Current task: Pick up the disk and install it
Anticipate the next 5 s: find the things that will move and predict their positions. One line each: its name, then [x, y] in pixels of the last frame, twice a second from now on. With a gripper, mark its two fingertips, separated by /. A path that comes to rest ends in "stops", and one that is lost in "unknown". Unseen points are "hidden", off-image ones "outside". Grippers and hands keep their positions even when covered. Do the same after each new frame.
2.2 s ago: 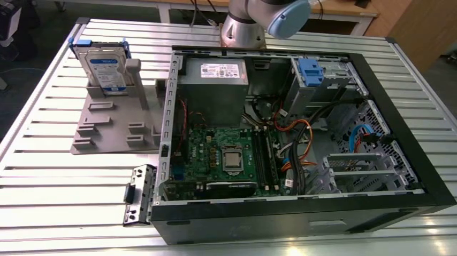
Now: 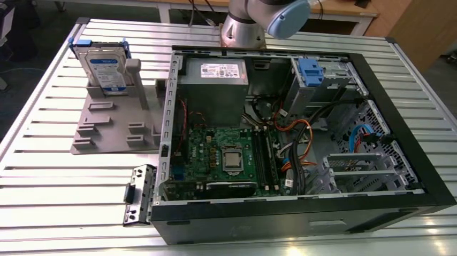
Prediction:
gripper: [9, 59]/[9, 59] [17, 60]/[17, 60] [30, 62]/[30, 62] [41, 64]/[41, 64] [52, 64]/[52, 64] [63, 62]/[63, 62] [71, 58]/[70, 58] [80, 55]/[80, 55] [88, 53]/[88, 53] stops

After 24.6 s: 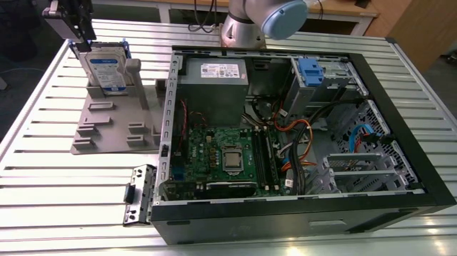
gripper: [91, 42]/[86, 53] [93, 39]/[88, 50] [94, 38]/[90, 49] [94, 39]/[90, 49] [92, 37]/[88, 48] [91, 40]/[87, 50] [93, 43]/[89, 54] [95, 47]/[92, 57] [98, 50]/[94, 61] [99, 53]/[96, 64] [101, 56]/[97, 67]

